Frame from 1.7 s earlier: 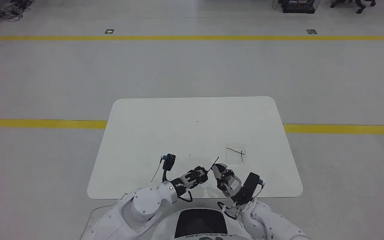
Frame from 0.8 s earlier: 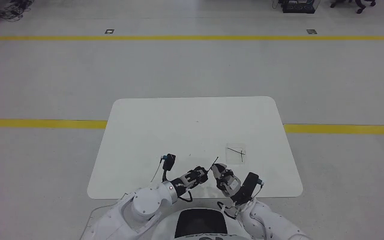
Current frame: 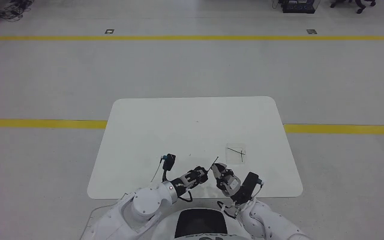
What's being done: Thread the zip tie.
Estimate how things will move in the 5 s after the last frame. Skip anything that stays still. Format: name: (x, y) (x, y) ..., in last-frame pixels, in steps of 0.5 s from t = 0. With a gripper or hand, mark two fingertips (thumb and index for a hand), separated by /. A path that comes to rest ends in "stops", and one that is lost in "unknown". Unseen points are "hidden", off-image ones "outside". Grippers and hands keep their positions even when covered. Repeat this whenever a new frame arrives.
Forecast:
black zip tie: (213, 164) (213, 164) (214, 165) (218, 168) (220, 174) (218, 174) (216, 174) stops
robot's right gripper: (212, 164)/(213, 163) (213, 163)/(213, 163) (214, 164)/(214, 164) (218, 169)/(218, 169) (218, 175)/(218, 175) (216, 174)/(216, 174) (215, 175)/(215, 174) stops

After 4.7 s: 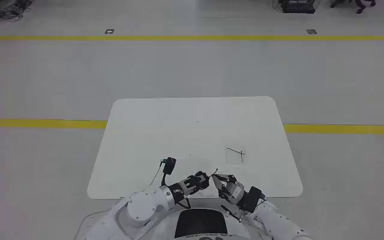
black zip tie: (214, 174) (214, 174) (213, 175) (214, 175) (214, 175) (214, 173) (214, 172) (204, 163) (201, 161) stops
black zip tie: (208, 178) (208, 178) (208, 178) (208, 178) (208, 178) (208, 178) (206, 176) (197, 168) (195, 167) stops
robot's left gripper: (207, 177)/(207, 176) (207, 177)/(207, 176) (207, 177)/(207, 176) (207, 177)/(207, 176) (207, 177)/(207, 176) (207, 177)/(207, 176) (206, 175)/(206, 175) (197, 167)/(197, 166) stops
robot's right gripper: (212, 174)/(213, 174) (213, 175)/(213, 174) (212, 176)/(213, 176) (212, 176)/(212, 176) (212, 176)/(212, 176) (213, 191)/(226, 168) (211, 202)/(228, 169) (221, 201)/(229, 167) (224, 196)/(232, 165) (224, 184)/(232, 155) (220, 174)/(228, 152)

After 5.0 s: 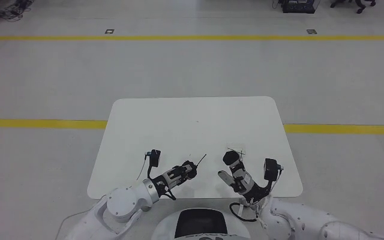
black zip tie: (201, 160) (201, 160) (201, 160) (189, 153) (177, 146) (172, 143) (172, 143) (174, 144) (185, 148) (196, 153) (206, 158)
black zip tie: (195, 166) (195, 166) (195, 166) (185, 159) (175, 153) (171, 150) (171, 150) (173, 151) (185, 156) (196, 161) (206, 167)
robot's left gripper: (195, 166)/(195, 165) (195, 166)/(195, 165) (195, 166)/(195, 165) (195, 166)/(195, 165) (174, 150)/(174, 150) (170, 149)/(170, 149) (170, 149)/(170, 149) (170, 149)/(170, 149) (178, 153)/(178, 152) (202, 164)/(201, 163) (207, 168)/(207, 168)
robot's right gripper: (220, 174)/(228, 152) (214, 170)/(221, 157) (210, 174)/(217, 163) (210, 174)/(217, 163) (210, 174)/(217, 163) (202, 169)/(208, 164) (215, 154)/(212, 164) (226, 161)/(217, 172) (229, 162)/(216, 176) (237, 160)/(217, 180) (237, 158)/(214, 180)

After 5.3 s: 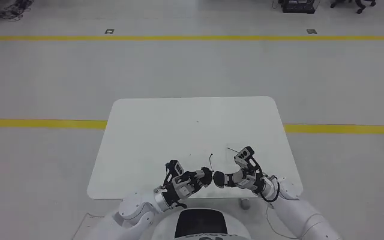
robot's right gripper: (237, 156)/(213, 178) (243, 155)/(214, 178) (228, 161)/(214, 173) (222, 164)/(215, 170) (220, 166)/(216, 170) (217, 168)/(217, 169) stops

